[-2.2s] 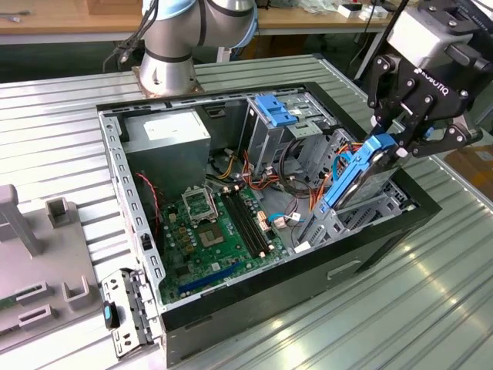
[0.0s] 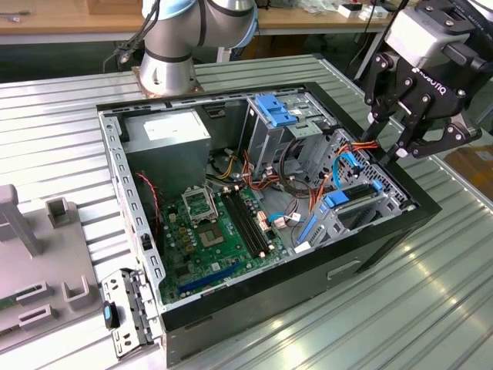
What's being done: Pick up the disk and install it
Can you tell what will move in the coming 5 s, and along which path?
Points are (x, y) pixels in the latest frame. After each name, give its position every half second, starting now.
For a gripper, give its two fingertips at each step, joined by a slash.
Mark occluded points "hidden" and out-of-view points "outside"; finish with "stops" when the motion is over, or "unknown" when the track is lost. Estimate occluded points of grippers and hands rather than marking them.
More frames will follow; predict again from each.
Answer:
gripper: (370, 138)/(387, 158) (369, 137)/(386, 157) (367, 136)/(384, 156) (365, 133)/(382, 153) (366, 133)/(383, 152) (368, 130)/(384, 149) (367, 130)/(383, 149) (360, 138)/(375, 157) (355, 144)/(370, 162) stops

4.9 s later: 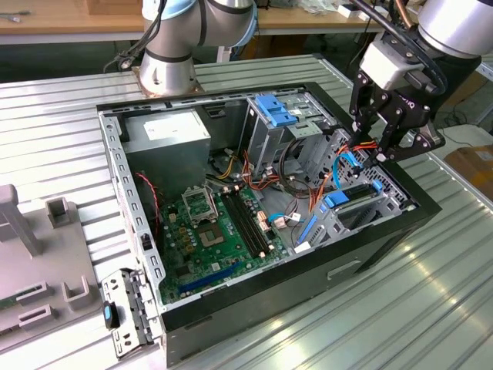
gripper: (355, 144)/(370, 162) (355, 143)/(369, 161) (354, 139)/(369, 157) (353, 137)/(368, 154) (354, 134)/(370, 151) (362, 131)/(378, 147) (363, 131)/(379, 147) (365, 130)/(381, 146) (366, 130)/(382, 145) (371, 128)/(388, 143) (373, 129)/(390, 143)

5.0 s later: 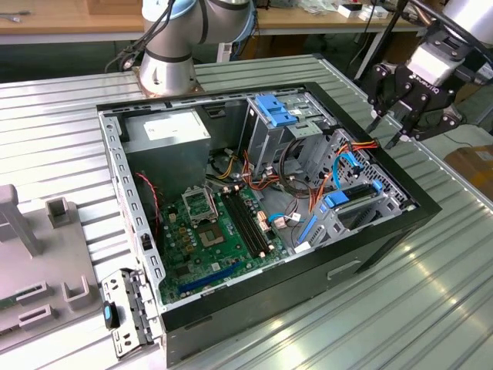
gripper: (373, 129)/(390, 143) (372, 130)/(390, 143) (374, 130)/(392, 143) (375, 135)/(393, 147) (373, 138)/(391, 150) (372, 140)/(390, 151) (375, 142)/(387, 149) stops

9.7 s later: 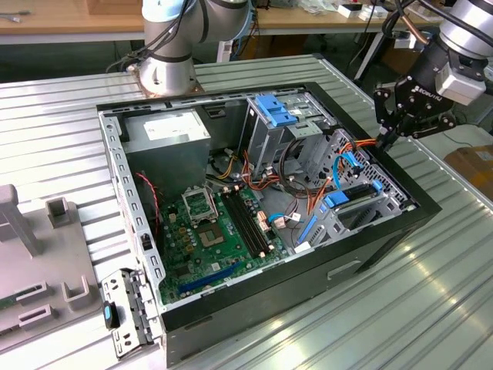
multicolored SATA power cable: (343, 155) (343, 155) (340, 153) (337, 150) (337, 150) (336, 151) (336, 151) (335, 153) (334, 155) (333, 157) (332, 158)
gripper: (381, 143)/(385, 145) (382, 143)/(386, 144) (381, 142)/(385, 144) (375, 140)/(378, 141) (373, 140)/(376, 141) (373, 140)/(376, 142) (372, 141)/(376, 142) (371, 145)/(375, 147) (370, 148)/(373, 150) (368, 153)/(371, 154) (367, 155)/(370, 157)

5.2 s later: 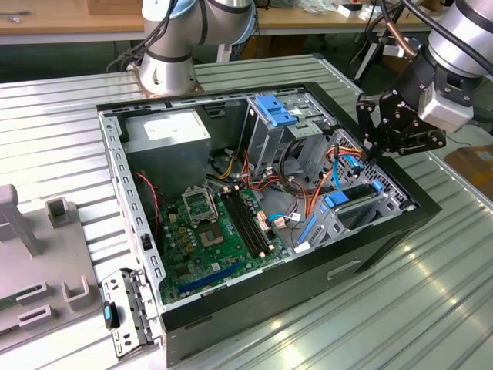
multicolored SATA power cable: (332, 159) (334, 158) (336, 157) (338, 157) (340, 157) (341, 157) (342, 157) (345, 157) (346, 158) stops

